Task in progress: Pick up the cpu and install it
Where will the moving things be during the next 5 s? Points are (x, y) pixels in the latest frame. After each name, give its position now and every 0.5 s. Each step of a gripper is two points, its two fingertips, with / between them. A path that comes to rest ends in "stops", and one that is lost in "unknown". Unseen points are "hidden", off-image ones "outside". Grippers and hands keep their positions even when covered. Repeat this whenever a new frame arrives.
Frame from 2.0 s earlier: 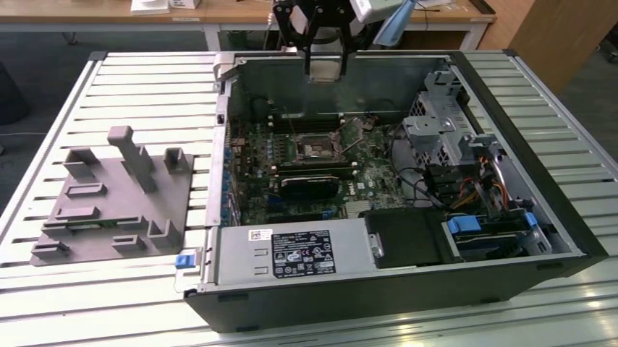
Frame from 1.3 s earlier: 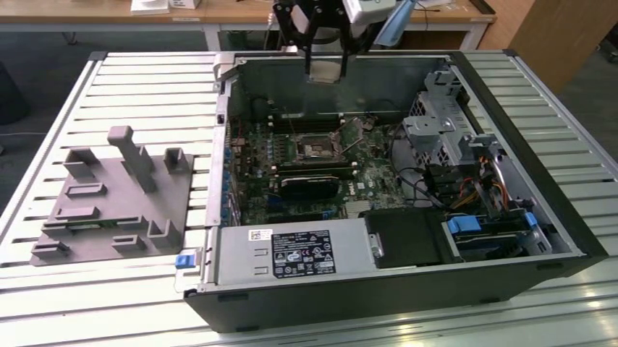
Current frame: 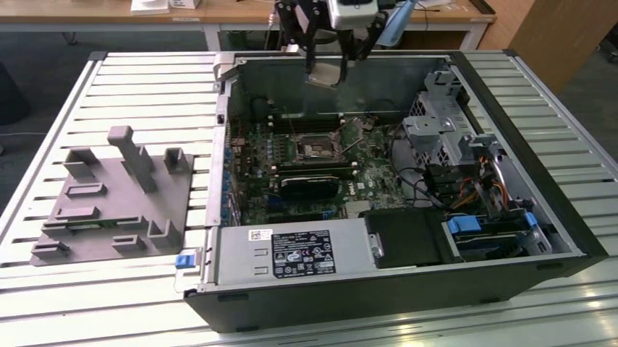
silver CPU chip: (324, 75) (324, 76) (324, 77) (324, 79) (324, 81) (324, 82) (324, 84) (324, 85) stops
gripper: (341, 83)/(313, 76) (341, 85)/(314, 77) (341, 87)/(315, 78) (341, 90)/(316, 79) (340, 92)/(317, 80) (340, 94)/(319, 81) (339, 96)/(320, 82) (338, 98)/(321, 83) (338, 100)/(322, 84) stops

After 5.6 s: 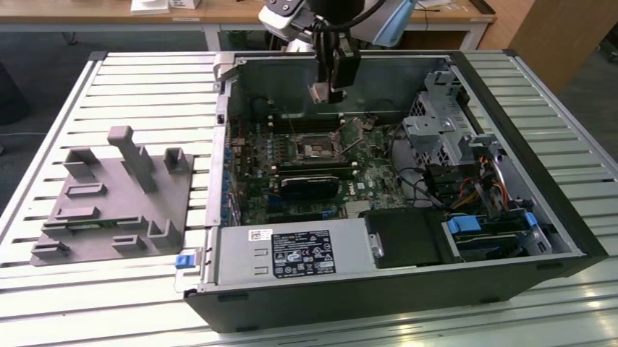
silver CPU chip: (323, 92) (325, 93) (325, 95) (325, 96) (324, 98) (323, 102) (323, 105) (323, 107) (324, 110) (324, 113) (324, 117)
gripper: (334, 107)/(326, 89) (333, 109)/(326, 91) (331, 109)/(326, 91) (329, 109)/(324, 91) (328, 113)/(323, 95) (327, 116)/(322, 98) (327, 119)/(322, 102) (327, 122)/(322, 105) (328, 123)/(323, 106) (328, 127)/(323, 110) (328, 130)/(323, 113)

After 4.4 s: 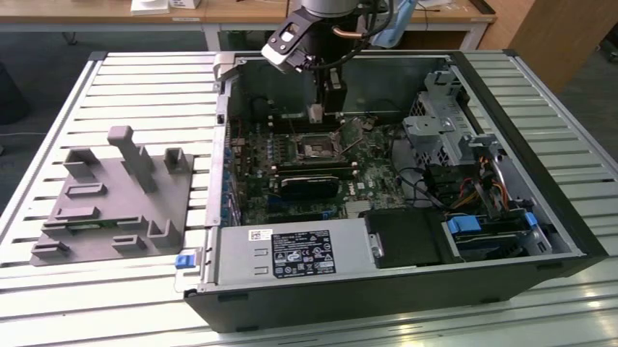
silver CPU chip: (324, 113) (324, 116) (323, 119) (323, 122) (322, 125) (321, 129) (321, 131) (321, 133) (320, 136) stops
gripper: (328, 126)/(323, 109) (328, 130)/(323, 113) (327, 132)/(323, 115) (327, 135)/(322, 118) (326, 139)/(322, 122) (326, 142)/(321, 126) (326, 144)/(321, 127) (325, 146)/(321, 130) (325, 148)/(321, 132) stops

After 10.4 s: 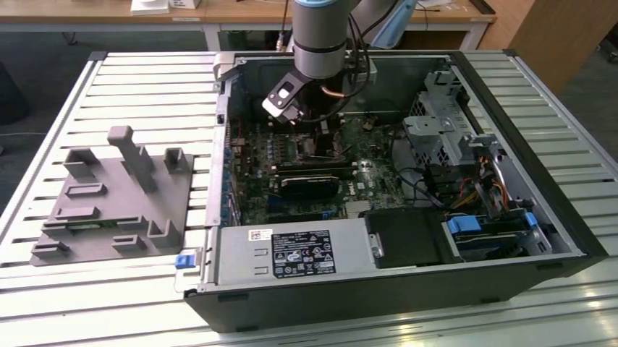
gripper: (320, 158)/(317, 142) (320, 158)/(317, 142) (320, 158)/(317, 142) (320, 158)/(317, 142) (321, 159)/(316, 140) (321, 160)/(316, 139) (321, 158)/(316, 137) (321, 154)/(317, 137) (320, 149)/(318, 140) stops

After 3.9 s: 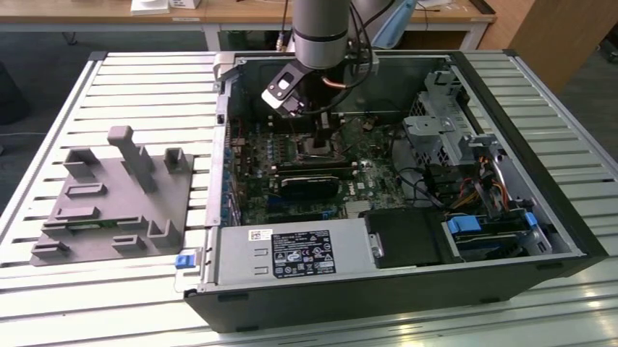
gripper: (320, 150)/(318, 139) (319, 147)/(318, 143) (319, 145)/(319, 145) (319, 145)/(319, 144) (319, 144)/(319, 144) (319, 144)/(319, 143) (319, 142)/(319, 142) (319, 141)/(319, 140) (320, 138)/(320, 138) stops

